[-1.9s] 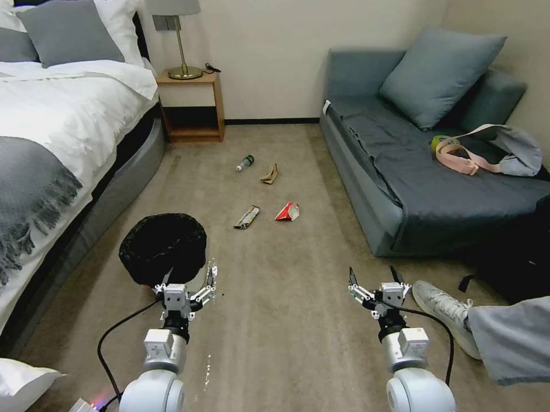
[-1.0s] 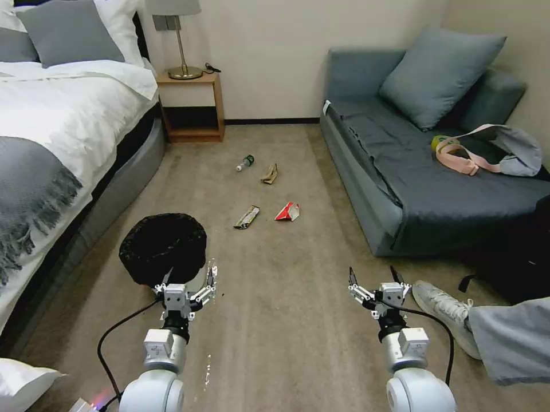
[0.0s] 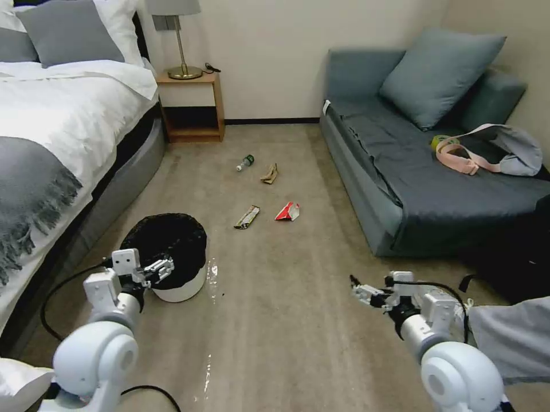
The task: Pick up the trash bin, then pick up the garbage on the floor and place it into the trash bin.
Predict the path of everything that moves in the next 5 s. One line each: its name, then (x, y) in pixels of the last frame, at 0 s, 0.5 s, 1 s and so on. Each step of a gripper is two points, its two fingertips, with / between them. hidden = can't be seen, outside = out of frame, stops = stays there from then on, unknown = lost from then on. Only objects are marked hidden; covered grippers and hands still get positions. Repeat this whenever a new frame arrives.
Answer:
white trash bin with black liner: (164, 256) (164, 256) (164, 256) (164, 256) (164, 256) (164, 256) (164, 256) (166, 256) (163, 259) (152, 252) (134, 248)
robot's left gripper: (126, 260)/(168, 253) (118, 255)/(160, 248) (92, 230)/(134, 221) (85, 233)/(122, 223) (98, 250)/(125, 240) (110, 254)/(137, 243) (120, 260)/(147, 250) (130, 257)/(139, 254) (127, 259)/(130, 258) (109, 245)/(110, 245) (80, 240)/(81, 239)
robot's right gripper: (388, 280)/(351, 278) (382, 281)/(345, 281) (377, 283)/(341, 284) (372, 278)/(336, 280) (377, 266)/(341, 271) (377, 266)/(341, 272) (369, 272)/(334, 276) (364, 275)/(329, 278) (359, 279)/(325, 281) (353, 274)/(318, 277) (353, 267)/(318, 270)

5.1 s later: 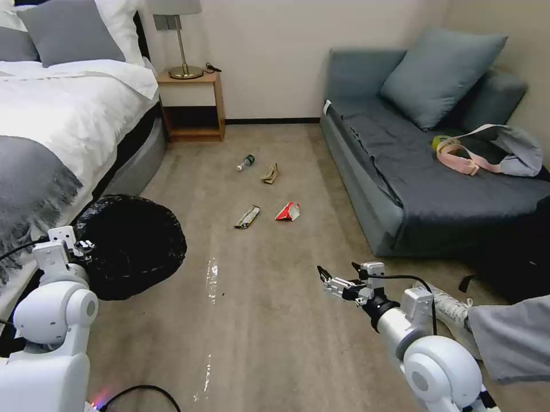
white trash bin with black liner: (130, 247) (133, 251) (132, 252) (132, 254) (132, 254) (132, 255) (132, 255) (132, 256) (132, 256) (132, 255) (138, 255)
yellow and silver wrapper: (247, 217) (247, 217) (247, 218) (247, 221) (247, 226) (246, 235) (244, 246) (242, 263) (239, 288) (236, 316) (232, 349)
red and white wrapper: (288, 212) (288, 212) (288, 213) (289, 216) (290, 221) (290, 229) (291, 240) (291, 256) (293, 279) (294, 306) (296, 338)
robot's left gripper: (79, 239)/(80, 239) (79, 242)/(81, 241) (79, 243)/(81, 242) (81, 244)/(82, 244) (81, 246)/(82, 245) (81, 246)/(82, 245) (80, 246)/(81, 246) (81, 247)/(82, 247) (81, 248)/(83, 248) (82, 246)/(83, 246) (87, 247)/(89, 247)
robot's right gripper: (354, 266)/(320, 269) (355, 266)/(320, 270) (354, 268)/(320, 273) (353, 269)/(319, 274) (351, 271)/(317, 276) (351, 274)/(317, 278) (350, 276)/(316, 280) (350, 277)/(317, 282) (348, 279)/(315, 284) (346, 282)/(313, 287) (342, 285)/(309, 292)

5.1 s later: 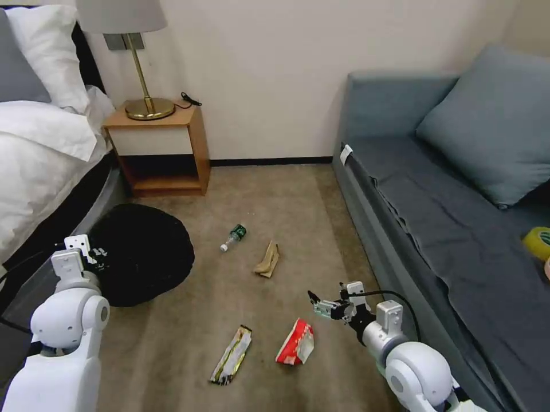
white trash bin with black liner: (139, 255) (139, 257) (144, 258) (151, 256) (154, 256) (157, 257) (158, 258) (159, 258) (159, 258) (158, 260) (158, 263)
robot's left gripper: (91, 246)/(93, 246) (88, 249)/(90, 248) (92, 253)/(93, 252) (102, 250)/(103, 250) (106, 248)/(107, 248) (108, 250)/(109, 249) (108, 250)/(109, 250) (110, 251)/(111, 251) stops
robot's right gripper: (342, 286)/(310, 293) (302, 293)/(275, 309) (254, 324)/(231, 347) (253, 336)/(230, 358) (262, 339)/(241, 361) (254, 342)/(233, 364) (247, 348)/(225, 373) (252, 352)/(231, 377) (248, 354)/(234, 371) (243, 360)/(237, 367) (237, 361)/(237, 361)

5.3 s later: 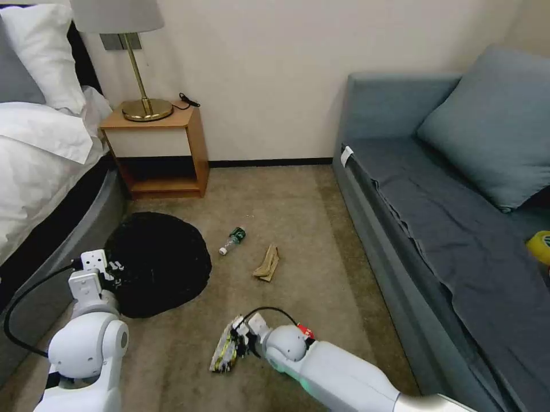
white trash bin with black liner: (157, 264) (157, 267) (160, 267) (163, 266) (161, 266) (159, 271) (156, 275) (157, 278) stops
yellow and silver wrapper: (227, 346) (231, 275) (214, 232) (178, 240) (163, 265) (155, 278) (152, 282) (154, 284) stops
red and white wrapper: (297, 349) (297, 349) (297, 349) (297, 349) (297, 349) (297, 349) (297, 349) (297, 349) (294, 350) (290, 349) (285, 348)
robot's left gripper: (108, 256)/(109, 256) (105, 266)/(106, 265) (114, 260)/(115, 260) (122, 257)/(123, 256) (122, 257)/(123, 257) (109, 263)/(111, 263) (110, 268)/(111, 267) (112, 271)/(113, 271) stops
robot's right gripper: (235, 349)/(235, 349) (251, 262)/(251, 262) (225, 219)/(225, 219) (181, 244)/(181, 244) (195, 253)/(182, 262) (263, 271)/(241, 289) (306, 329)/(278, 336) (321, 346)/(292, 351) (309, 349)/(281, 354) (304, 350)/(282, 355) (298, 352)/(286, 355)

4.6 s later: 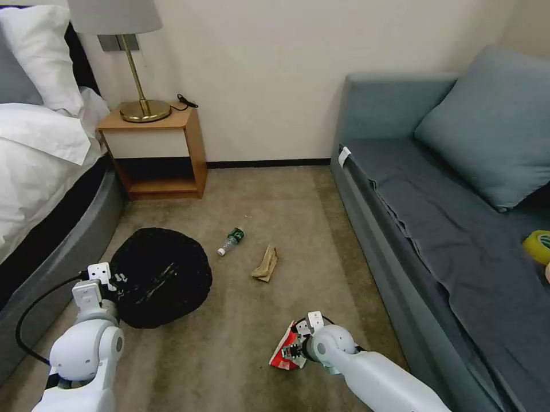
white trash bin with black liner: (160, 278) (160, 277) (160, 280) (161, 280) (163, 279) (164, 278) (159, 278) (145, 280) (133, 281) (122, 282) (112, 282)
yellow and silver wrapper: (157, 284) (156, 283) (158, 286) (159, 287) (160, 286) (160, 285) (154, 287) (135, 295) (122, 299) (112, 300) (103, 300)
red and white wrapper: (289, 348) (284, 348) (287, 354) (283, 290) (243, 275) (193, 272) (166, 282) (151, 289) (139, 292) (130, 292) (121, 292)
robot's left gripper: (115, 270)/(116, 270) (115, 270)/(116, 270) (115, 273)/(116, 273) (116, 272)/(116, 272) (118, 270)/(119, 269) (119, 265)/(120, 264) (120, 268)/(121, 268) (100, 270)/(101, 270) (69, 278)/(71, 278) (57, 282)/(59, 281) (59, 277)/(60, 277)
robot's right gripper: (303, 350)/(283, 355) (297, 352)/(287, 355) (291, 353)/(291, 353) (289, 278)/(288, 278) (235, 236)/(235, 236) (189, 257)/(189, 257) (181, 264)/(171, 270) (222, 245)/(197, 255) (266, 249)/(239, 256) (265, 255)/(238, 261) (270, 248)/(243, 253)

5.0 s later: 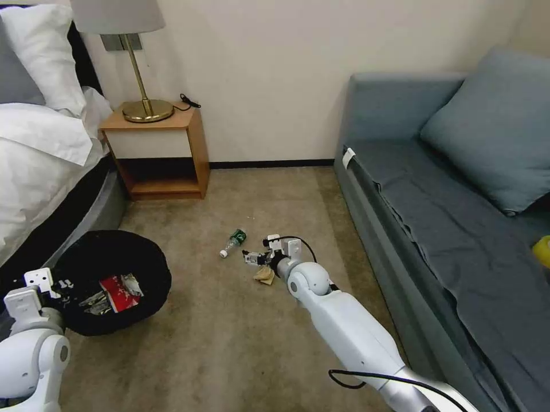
white trash bin with black liner: (112, 282) (116, 283) (120, 284) (125, 285) (130, 287) (135, 289) (138, 291) (139, 292) stops
yellow and silver wrapper: (103, 300) (108, 301) (112, 302) (117, 302) (121, 304) (125, 306) (127, 308) (128, 309) (130, 311) stops
red and white wrapper: (121, 292) (126, 292) (130, 293) (135, 294) (139, 296) (144, 299) (145, 301) (145, 302) (148, 304) stops
robot's left gripper: (59, 277)/(60, 277) (70, 279)/(71, 279) (73, 280)/(74, 279) (76, 279)/(78, 278) (81, 280)/(82, 279) (89, 284)/(90, 283) (93, 285)/(94, 284) (92, 284)/(93, 284) (94, 287)/(95, 287) stops
robot's right gripper: (270, 248)/(243, 253) (271, 253)/(245, 258) (271, 255)/(245, 261) (272, 257)/(246, 263) (273, 258)/(247, 265) (272, 262)/(246, 269) (270, 267)/(244, 274) (280, 305)/(250, 311) (287, 332)/(256, 337) (288, 345)/(259, 351) (289, 349)/(261, 356)

